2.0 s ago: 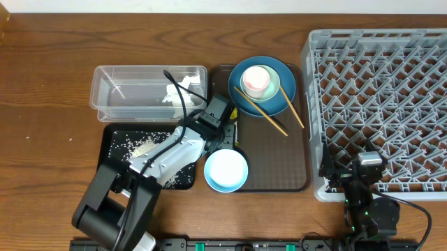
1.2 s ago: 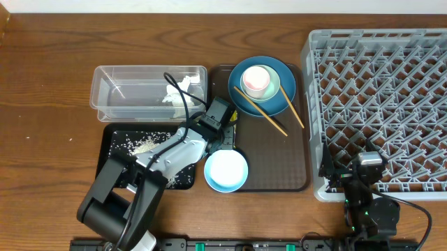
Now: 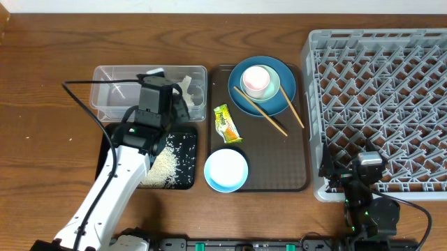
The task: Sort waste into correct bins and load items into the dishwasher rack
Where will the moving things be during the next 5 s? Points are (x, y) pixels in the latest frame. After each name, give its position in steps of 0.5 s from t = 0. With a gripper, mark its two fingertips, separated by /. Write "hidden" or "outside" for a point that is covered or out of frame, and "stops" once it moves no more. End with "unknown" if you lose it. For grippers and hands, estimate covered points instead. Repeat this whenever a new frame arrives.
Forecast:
yellow-green snack wrapper: (227, 124) (227, 124) hidden hidden hidden hidden hidden hidden (185, 76) (165, 77) (153, 81)
left gripper: (177, 114)/(182, 115) (191, 130)/(208, 137) (204, 128)/(222, 138) (216, 126)/(235, 138) (221, 125)/(239, 138) (223, 127)/(237, 137) (226, 130)/(233, 134) (219, 121)/(222, 124) (192, 97)/(196, 99) (163, 86)/(167, 87) (166, 97)/(170, 101)

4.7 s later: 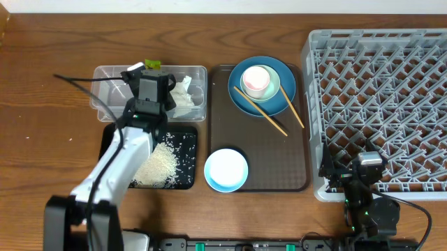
yellow-green snack wrapper: (152, 77) (153, 84) (153, 90) (154, 95) stops
left gripper: (150, 85)/(154, 86) (177, 104)/(181, 112) (204, 124)/(207, 138) (230, 137)/(231, 156) (247, 112)/(248, 131) (255, 75)/(257, 100) (252, 80)/(254, 104) (256, 75)/(258, 95) (261, 69)/(263, 86) (254, 75)/(259, 84) (247, 81)/(256, 82)

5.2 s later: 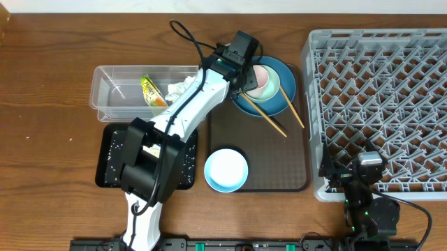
pale pink cup: (255, 81) (255, 81) (255, 81) (255, 81) (255, 82) (253, 82) (252, 82) (258, 76) (266, 69) (269, 70) (277, 77)
left gripper: (244, 84)/(254, 82) (244, 84)/(255, 82) (244, 84)/(256, 82) (244, 86)/(256, 85) (248, 86)/(253, 85) (246, 85)/(251, 84) (245, 85)/(249, 83) (247, 77)/(250, 75) (249, 69)/(252, 65) (251, 69)/(253, 64) (259, 73)/(261, 69)
right gripper: (325, 143)/(368, 139) (325, 143)/(368, 139) (325, 143)/(368, 139) (325, 143)/(368, 139) (325, 143)/(368, 139) (325, 143)/(368, 139) (325, 143)/(368, 139) (325, 143)/(368, 139) (325, 143)/(368, 139) (322, 141)/(359, 137) (305, 182)/(332, 144)

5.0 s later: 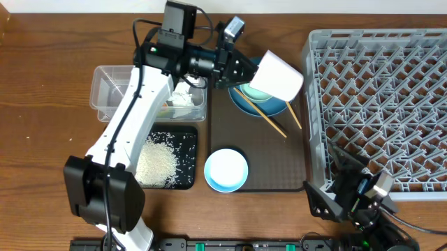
pale pink cup: (277, 77) (298, 99) (302, 103) (306, 117) (313, 130) (320, 141) (323, 152) (320, 160) (322, 164) (321, 165) (321, 155)
left gripper: (259, 73)/(261, 69) (281, 93)/(284, 89) (285, 96)/(288, 92) (290, 109)/(292, 104) (297, 120)/(301, 116) (304, 130)/(308, 126) (307, 140)/(311, 136) (307, 148)/(311, 144) (309, 154)/(313, 150) (307, 155)/(313, 149) (288, 130)/(292, 124)
right gripper: (305, 182)/(332, 144) (302, 178)/(327, 142) (303, 175)/(326, 142) (299, 183)/(327, 145) (300, 182)/(336, 148) (305, 184)/(344, 148) (308, 187)/(347, 150) (309, 185)/(342, 150) (311, 182)/(340, 152) (312, 181)/(339, 154) (312, 168)/(339, 145)

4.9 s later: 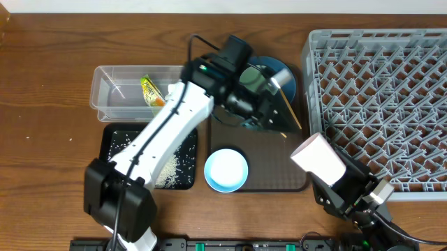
pale pink cup: (318, 160) (332, 135) (343, 91) (353, 43) (342, 43) (341, 55) (341, 61) (340, 63) stops
left gripper: (290, 132)/(295, 126) (279, 122)/(283, 116) (271, 118)/(272, 105) (264, 116)/(263, 94) (261, 115)/(259, 92) stops
right gripper: (309, 174)/(335, 148) (323, 143)/(353, 132) (333, 96)/(362, 89) (342, 45)/(369, 40) (332, 46)/(358, 41) (331, 56)/(356, 52) (333, 61)/(356, 58) (332, 62)/(355, 59) (329, 63)/(356, 60) (325, 63)/(358, 61) (324, 64)/(358, 61)

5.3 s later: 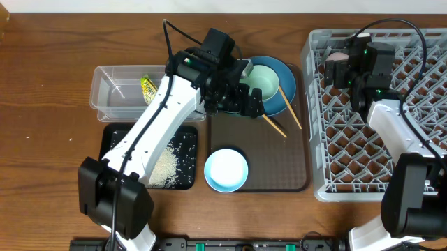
right gripper: (326, 63)/(357, 61) (332, 64)/(353, 61) (334, 67)/(353, 64) (336, 64)/(353, 62) (341, 56)/(355, 53) (339, 57)/(351, 55) (338, 60)/(348, 58) (342, 58)/(351, 56) (338, 63)/(347, 60) (339, 60)/(348, 57) (343, 54)/(352, 52)

